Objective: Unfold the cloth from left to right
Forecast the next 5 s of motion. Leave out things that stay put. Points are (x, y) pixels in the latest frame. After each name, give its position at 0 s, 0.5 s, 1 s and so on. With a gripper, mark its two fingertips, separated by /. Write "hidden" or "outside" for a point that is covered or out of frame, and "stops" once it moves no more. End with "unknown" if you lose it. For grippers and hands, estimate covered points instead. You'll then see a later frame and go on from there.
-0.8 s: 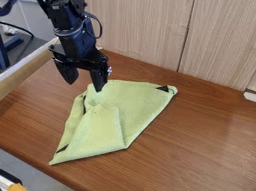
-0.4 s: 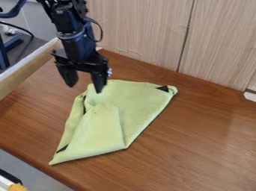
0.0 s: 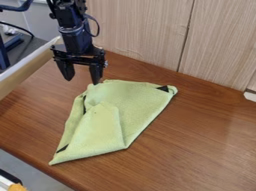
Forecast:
light green cloth: (111, 116) (111, 116) (111, 116) (108, 116) (103, 114) (101, 115) (104, 117) (110, 122) (114, 126) stops
black robot gripper: (69, 81)/(95, 85) (70, 94)/(95, 97) (69, 102)/(92, 105) (77, 104)/(86, 106) (73, 99)/(79, 100) (85, 91)/(91, 93) (113, 98)/(119, 100) (136, 124)/(142, 128) (148, 144)/(154, 149) (152, 152)/(159, 159) (148, 147)/(161, 158)

